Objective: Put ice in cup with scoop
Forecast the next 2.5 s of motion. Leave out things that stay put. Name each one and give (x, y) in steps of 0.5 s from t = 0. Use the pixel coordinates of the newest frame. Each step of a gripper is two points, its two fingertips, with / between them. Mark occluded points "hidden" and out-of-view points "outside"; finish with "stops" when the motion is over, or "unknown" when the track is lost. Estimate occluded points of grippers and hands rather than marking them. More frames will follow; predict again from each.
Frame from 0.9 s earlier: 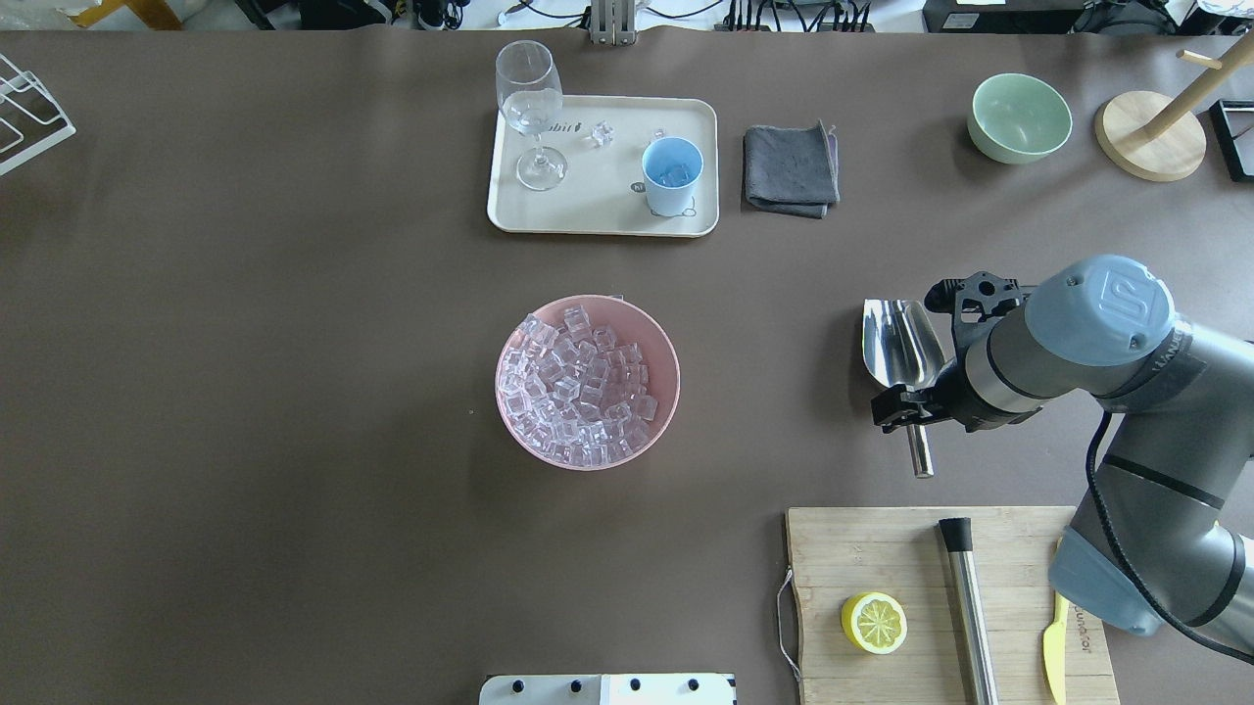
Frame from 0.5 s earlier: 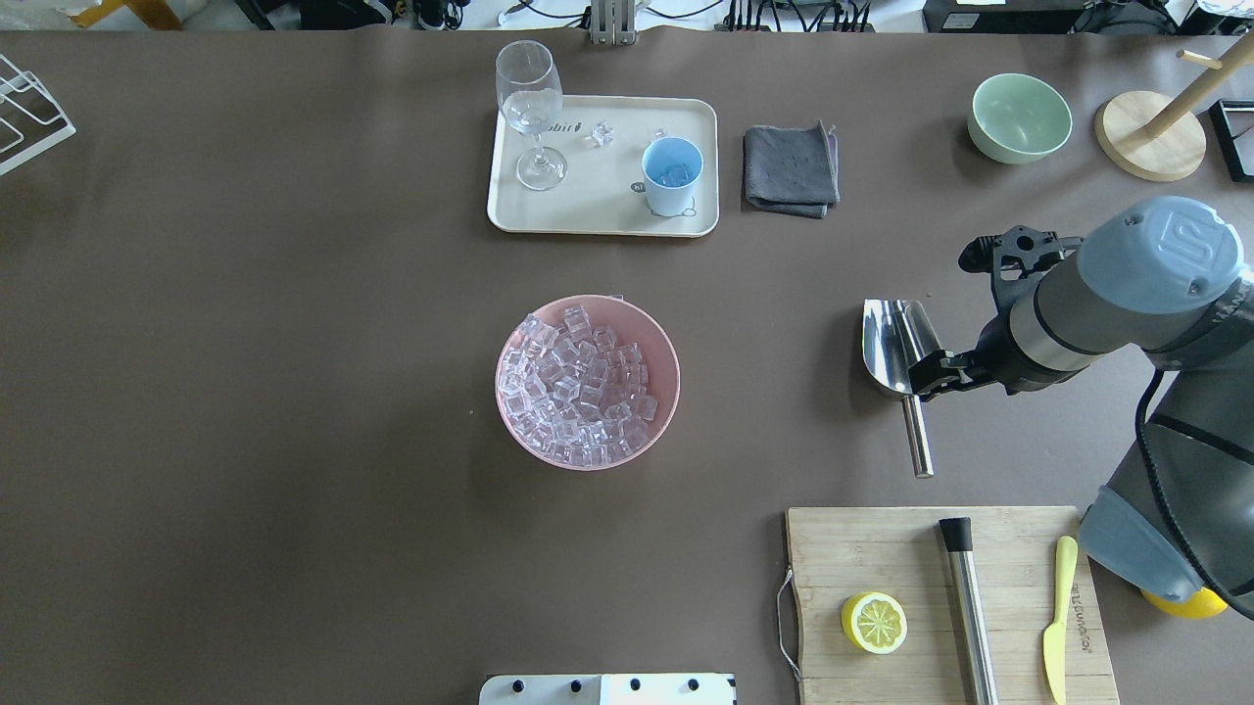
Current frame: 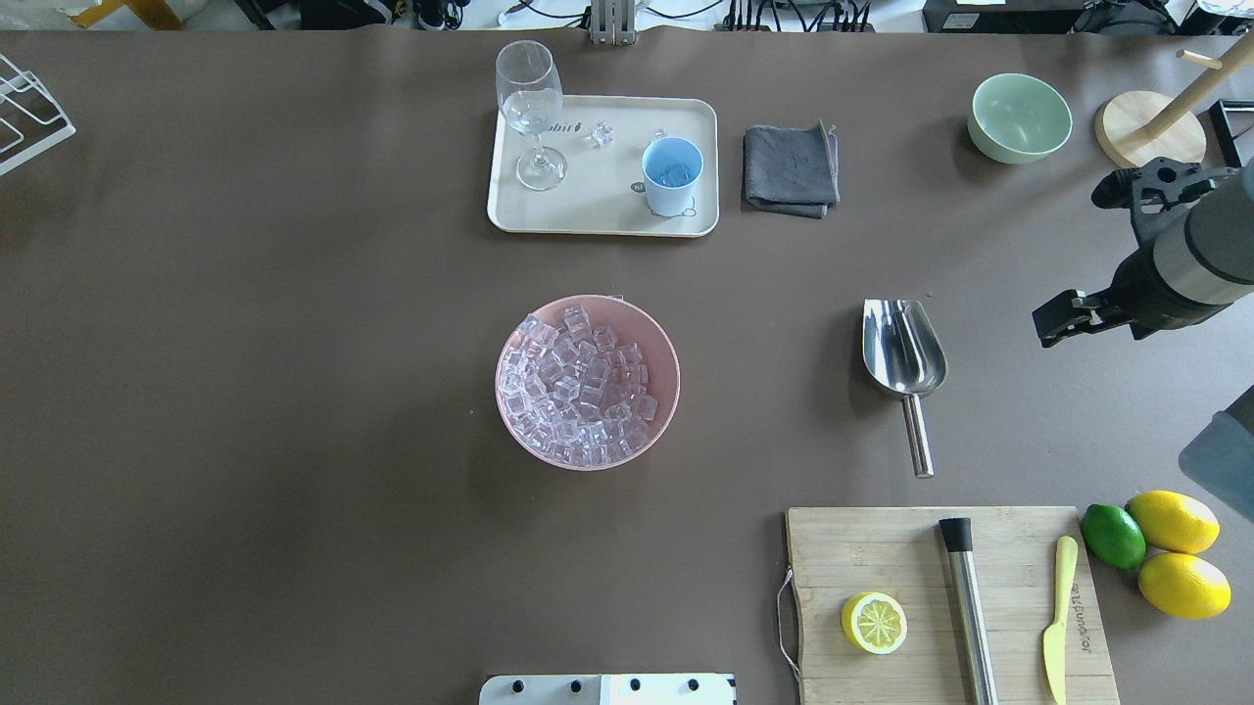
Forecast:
robot's right gripper: (1014, 347)/(1098, 340) (1164, 330)/(1250, 318) outside outside outside outside

